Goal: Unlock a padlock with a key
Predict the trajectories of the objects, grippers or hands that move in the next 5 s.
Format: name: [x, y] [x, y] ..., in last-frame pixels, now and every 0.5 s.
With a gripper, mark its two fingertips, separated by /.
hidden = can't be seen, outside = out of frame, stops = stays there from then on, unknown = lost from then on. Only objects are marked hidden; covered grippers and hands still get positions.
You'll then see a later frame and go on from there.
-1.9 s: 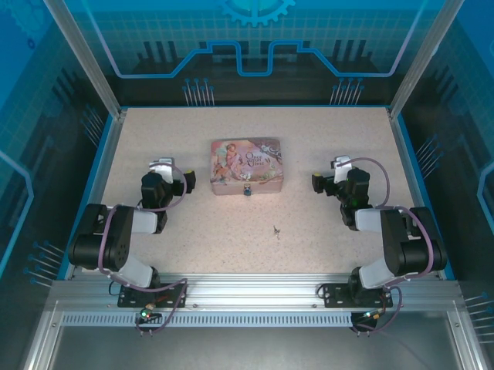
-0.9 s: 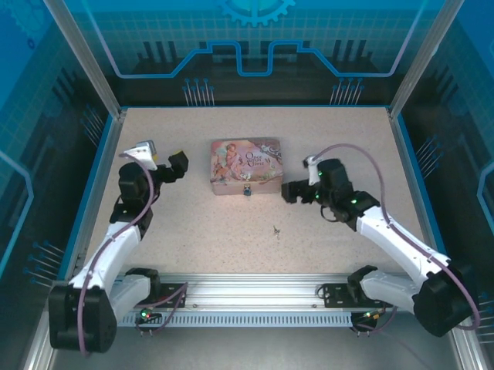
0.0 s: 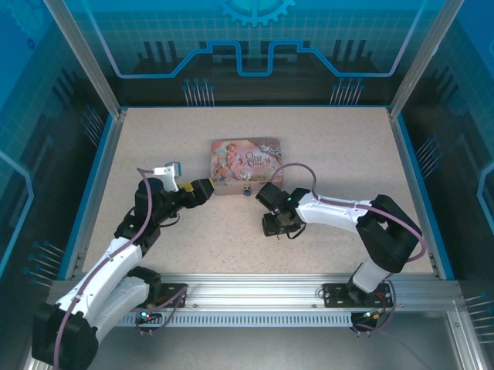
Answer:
small metal keys on a ring: [276, 231] [276, 231] [277, 233] [271, 219] [263, 204] [258, 197] hidden hidden hidden hidden [249, 190]
robot's left gripper: [188, 182]/[209, 178] [189, 182]/[209, 179] [189, 182]/[209, 179] [191, 182]/[210, 180] [223, 178]/[232, 182] [251, 185]/[257, 189] [236, 180]/[245, 177] [239, 190]/[245, 183] [245, 192]/[250, 186] [246, 192]/[248, 188] [246, 190]/[246, 190]
robot's right gripper: [270, 229]/[283, 227] [275, 231]/[283, 230] [278, 230]/[279, 230] [280, 231]/[280, 231] [266, 199]/[266, 199] [261, 197]/[261, 197] [269, 197]/[269, 197] [263, 193]/[263, 193] [256, 194]/[256, 194] stops

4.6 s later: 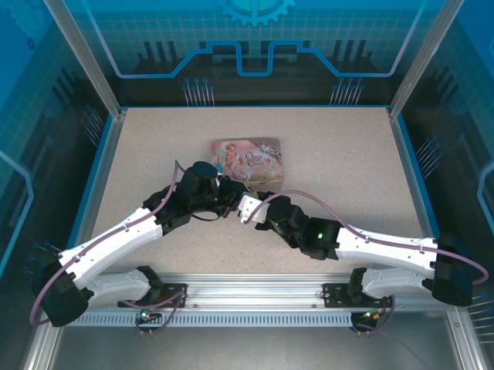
small metal keys on a ring: hidden [249, 190] [252, 193] [253, 197] [254, 200] [253, 203] [254, 203] [270, 187] [270, 163] [260, 150] [260, 153]
robot's left gripper: [246, 191]/[247, 189] [246, 190]/[246, 190] [245, 186]/[245, 186] [247, 192]/[247, 193] [249, 195]/[249, 195] [249, 196]/[249, 196] [247, 191]/[251, 200] [219, 184]/[239, 196] [180, 173]/[202, 166] [194, 162]/[213, 155] [206, 163]/[221, 159]
robot's right gripper: [255, 194]/[255, 194] [255, 196]/[257, 194] [267, 202]/[278, 182] [260, 213]/[261, 197] [256, 209]/[256, 198] [255, 204]/[255, 202] [255, 202]/[255, 202] [273, 188]/[273, 188] [272, 164]/[272, 164] [263, 153]/[263, 153] [264, 156]/[264, 156]

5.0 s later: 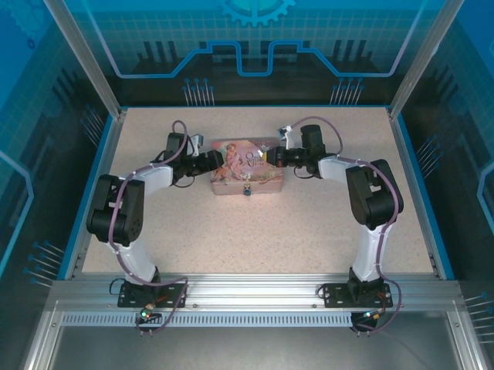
small metal keys on a ring: [260, 153] [262, 161] [262, 177] [262, 173] [263, 169] [264, 165] stops
robot's left gripper: [206, 163]/[221, 158] [214, 162]/[225, 160] [218, 165]/[232, 163] [206, 149]/[227, 148] [210, 180]/[229, 181] [219, 189]/[237, 188] [231, 192]/[249, 191] [239, 194]/[256, 193] [239, 193]/[256, 192] [239, 193]/[256, 192] [247, 191]/[262, 191]
robot's right gripper: [264, 156]/[264, 156] [267, 166]/[267, 166] [266, 180]/[266, 180] [266, 176]/[266, 176] [267, 159]/[267, 159] [268, 164]/[268, 164] [269, 166]/[269, 166] [268, 166]/[268, 166] [260, 169]/[260, 169] [267, 166]/[267, 166] [269, 165]/[269, 165]

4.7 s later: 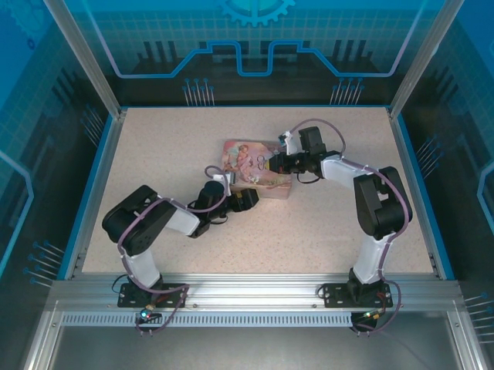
small metal keys on a ring: [264, 163] [264, 162] [264, 162] [265, 162] [265, 161] [266, 161] [266, 161] [266, 160] [267, 160] [272, 159] [283, 171]
robot's right gripper: [268, 166]/[268, 166] [269, 165]/[269, 165] [269, 165]/[269, 165] [268, 165]/[268, 165] [269, 164]/[269, 164] [269, 164]/[269, 164] [269, 163]/[269, 163] [269, 163]/[269, 163] [269, 163]/[269, 163] [273, 160]/[273, 160] [290, 171]/[290, 171]

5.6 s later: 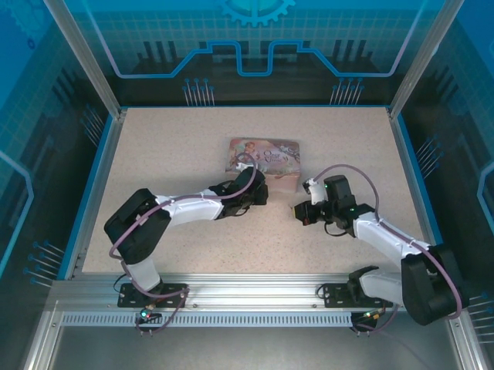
small metal keys on a ring: [293, 208] [281, 207] [276, 204] [274, 201] [273, 199] [274, 197] [274, 197] [272, 196] stops
robot's right gripper: [295, 210]/[295, 210] [281, 207]/[281, 207] [279, 205]/[279, 205] [276, 203]/[276, 203] [276, 199]/[276, 199] [277, 198]/[277, 198] [277, 197]/[277, 197] [275, 196]/[275, 196] stops

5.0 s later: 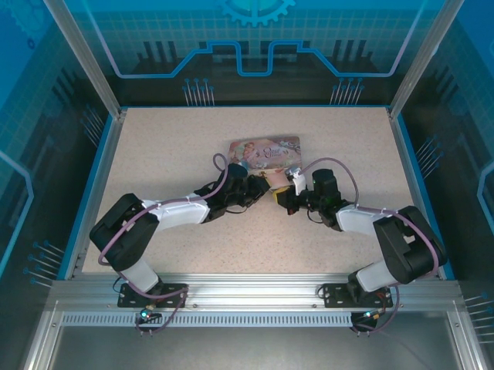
small metal keys on a ring: [272, 192] [272, 191] [271, 189] [269, 187] [269, 187] [269, 191] [263, 193] [256, 193] [249, 194] stops
small blue padlock: [263, 177] [263, 177] [263, 176] [262, 174] [262, 175] [261, 179] [256, 181] [251, 183] [245, 185] stops
pink illustrated tin box: [266, 163] [266, 163] [265, 163] [264, 161] [264, 161] [264, 163] [262, 165] [259, 166] stops
robot's left gripper: [265, 185]/[268, 183] [266, 185]/[269, 183] [265, 185]/[268, 182] [265, 183]/[268, 180] [265, 182]/[268, 179] [262, 186]/[265, 183] [254, 187]/[256, 184] [248, 187]/[250, 185] [243, 188]/[246, 186] [243, 184]/[246, 181] [245, 182]/[248, 179]
robot's right gripper: [275, 193]/[275, 193] [275, 192]/[275, 192] [274, 190]/[274, 190] [271, 186]/[271, 186] [271, 186]/[271, 185] [269, 193]/[275, 188] [277, 193]/[293, 179] [273, 198]/[293, 178] [263, 209]/[276, 188] [255, 210]/[262, 189] [251, 205]/[259, 185]

